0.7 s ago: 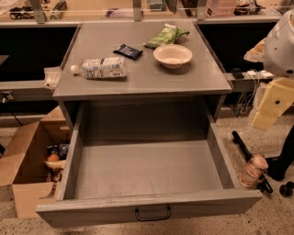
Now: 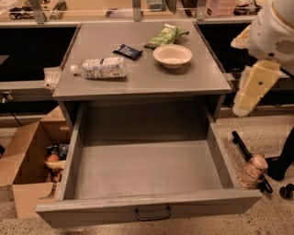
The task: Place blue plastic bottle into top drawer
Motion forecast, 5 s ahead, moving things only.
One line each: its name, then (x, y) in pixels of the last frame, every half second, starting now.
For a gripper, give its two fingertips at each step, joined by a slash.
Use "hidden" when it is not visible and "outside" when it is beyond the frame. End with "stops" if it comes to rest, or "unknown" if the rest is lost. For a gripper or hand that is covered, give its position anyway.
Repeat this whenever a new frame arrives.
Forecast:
clear plastic bottle with blue label: (100, 68) (100, 68) (100, 68) (100, 68) (100, 68) (100, 68) (100, 68) (100, 68) (100, 68) (98, 66) (101, 56)
robot gripper with yellow fingers: (240, 113)/(237, 101) (208, 95)/(207, 83) (176, 76)/(176, 66) (167, 73)/(167, 62) (152, 68)/(152, 58) (136, 68)/(136, 57) (127, 74)/(127, 61) (120, 78)/(121, 64) (117, 79)/(118, 65) (115, 76)/(115, 60) (119, 67)/(119, 52)

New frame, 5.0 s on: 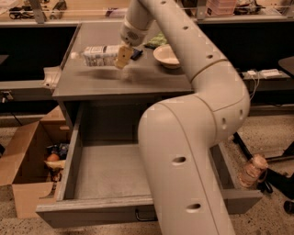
clear plastic bottle with blue label: (101, 56) (103, 56) (104, 56) (105, 62) (104, 82) (106, 105) (110, 127) (112, 132) (115, 138) (120, 143) (122, 143)
robot gripper with yellow fingers: (119, 67)/(119, 52) (122, 69)/(122, 53) (125, 71)/(126, 55) (128, 77)/(127, 61) (129, 96)/(128, 79) (130, 118)/(129, 101) (131, 140)/(131, 123) (132, 145)/(131, 128) (131, 152)/(133, 136) (132, 158)/(135, 143) (133, 158)/(137, 145)

